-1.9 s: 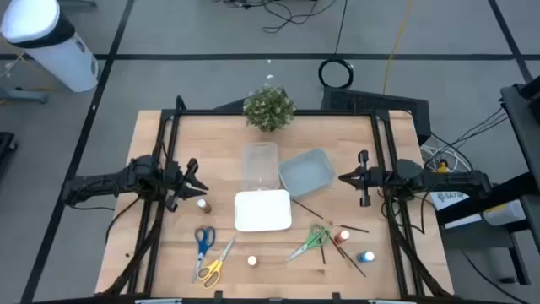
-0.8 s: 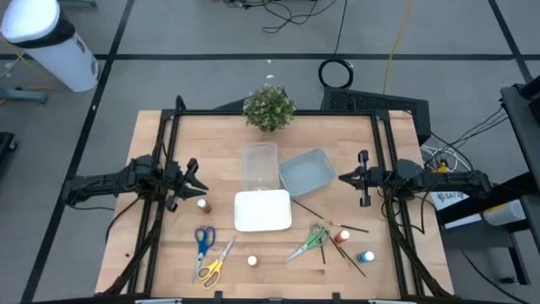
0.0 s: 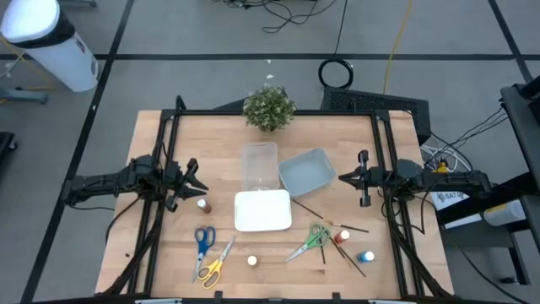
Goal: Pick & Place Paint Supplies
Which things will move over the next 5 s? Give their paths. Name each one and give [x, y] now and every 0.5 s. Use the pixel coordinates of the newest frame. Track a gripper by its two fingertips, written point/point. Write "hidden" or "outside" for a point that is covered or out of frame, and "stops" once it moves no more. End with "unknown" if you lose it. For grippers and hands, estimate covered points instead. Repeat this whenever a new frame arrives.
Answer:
robot's right gripper: [336, 180]/[336, 180] [336, 180]/[336, 180] [336, 180]/[336, 180] [336, 180]/[336, 180] [336, 180]/[336, 180] [336, 180]/[336, 180] [338, 183]/[338, 183] [338, 177]/[338, 177] [338, 171]/[338, 171] [359, 212]/[359, 212] [378, 251]/[377, 251]

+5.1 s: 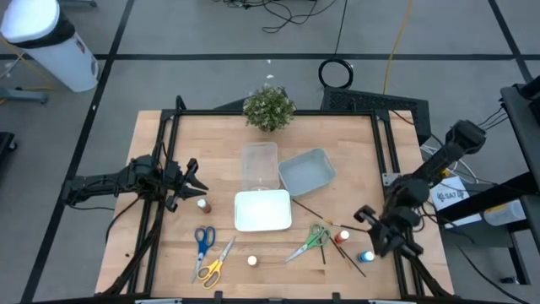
red paint bottle: [342, 236] [342, 236] [342, 236] [342, 236] [342, 236] [342, 236] [342, 238] [334, 232] [313, 211] [304, 204] [290, 196]
robot's left gripper: [209, 190]/[206, 194] [208, 190]/[206, 194] [208, 190]/[206, 194] [208, 190]/[206, 194] [208, 190]/[206, 194] [208, 190]/[206, 194] [208, 190]/[206, 194] [208, 190]/[206, 194] [208, 190]/[206, 194] [206, 173]/[205, 178] [216, 173]/[215, 177]
robot's right gripper: [385, 262]/[381, 259] [338, 279]/[327, 257] [313, 228]/[313, 208] [323, 239]/[321, 223] [339, 242]/[340, 228] [340, 244]/[341, 231] [340, 241]/[341, 234] [333, 229]/[333, 222] [313, 215]/[313, 208] [305, 207]/[304, 200] [294, 199]/[293, 191]

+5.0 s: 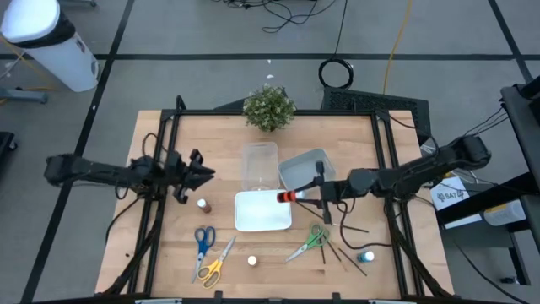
red paint bottle: [290, 196] [282, 193] [280, 193] [281, 191] [279, 184] [279, 182] [279, 182] [279, 184] [279, 185] [286, 185] [283, 187]
robot's left gripper: [216, 173]/[215, 177] [264, 182]/[263, 199] [290, 187]/[290, 205] [290, 194]/[290, 200] [293, 190]/[292, 196] [292, 185]/[291, 191] [292, 185]/[291, 192] [292, 186]/[291, 192] [292, 185]/[291, 196] [275, 172]/[275, 183] [284, 178]/[284, 193]
robot's right gripper: [294, 199]/[293, 191] [285, 194]/[284, 187] [283, 198]/[282, 191] [284, 199]/[283, 191] [297, 192]/[298, 177] [287, 191]/[288, 176] [289, 185]/[290, 170] [272, 192]/[273, 175] [272, 188]/[273, 180] [282, 191]/[283, 183] [278, 193]/[278, 186]

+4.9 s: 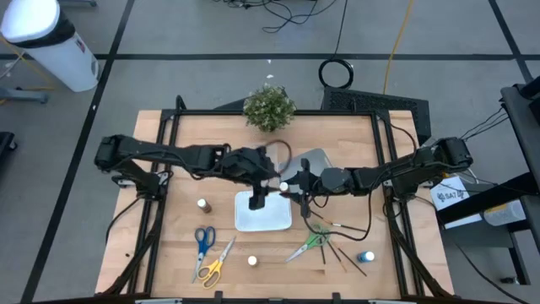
red paint bottle: [283, 187] [283, 187] [283, 187] [274, 173] [271, 164] [269, 156] stops
robot's left gripper: [281, 176]/[281, 189] [287, 175]/[287, 190] [286, 182]/[285, 189] [274, 165]/[275, 173] [267, 144]/[268, 151] [265, 144]/[268, 149] [267, 147]/[270, 153] [266, 144]/[272, 156] [267, 146]/[267, 166] [244, 156]/[242, 178] [243, 159]/[240, 180]
robot's right gripper: [278, 193]/[279, 185] [278, 193]/[278, 185] [278, 193]/[278, 185] [287, 195]/[287, 175] [296, 192]/[297, 172] [296, 191]/[297, 171] [296, 191]/[297, 171] [296, 192]/[297, 172] [298, 192]/[298, 173] [293, 200]/[290, 179] [325, 243]/[326, 223]

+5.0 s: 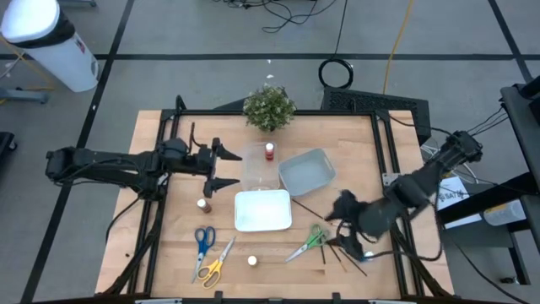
blue paint bottle: [365, 257] hidden hidden hidden hidden hidden hidden [329, 225] [307, 216] [302, 210] [303, 205]
robot's left gripper: [243, 159]/[240, 180] [242, 155]/[241, 176] [242, 152]/[241, 174] [242, 152]/[241, 174] [242, 152]/[241, 174] [242, 152]/[241, 174] [247, 156]/[247, 176] [270, 178]/[267, 198] [295, 199]/[291, 221] [303, 197]/[301, 218] [303, 203]/[302, 212]
robot's right gripper: [325, 243]/[326, 223] [360, 252]/[372, 236] [358, 257]/[370, 242] [361, 260]/[373, 245] [361, 259]/[373, 244] [365, 259]/[373, 249] [360, 250]/[364, 244] [328, 228]/[330, 220] [307, 218]/[307, 209] [301, 213]/[300, 205] [300, 213]/[300, 204]

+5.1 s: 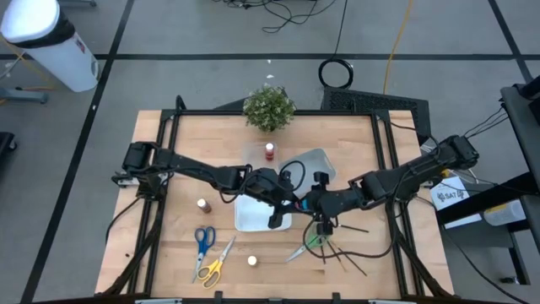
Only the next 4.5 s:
blue paint bottle: [304, 204] [303, 191] [298, 184] [298, 184] [298, 185] [301, 184] [300, 186] [292, 190] stops
robot's left gripper: [304, 201]/[303, 208] [304, 188]/[303, 195] [300, 187]/[298, 194] [300, 186]/[298, 193] [300, 187]/[298, 194] [289, 179]/[289, 190] [280, 170]/[282, 184] [291, 179]/[290, 198] [290, 183]/[290, 198] [293, 186]/[293, 195]
robot's right gripper: [302, 213]/[301, 202] [319, 199]/[321, 187] [304, 188]/[306, 176] [291, 195]/[292, 177] [288, 189]/[289, 183] [293, 189]/[294, 183] [290, 192]/[290, 185] [281, 197]/[282, 191] stops

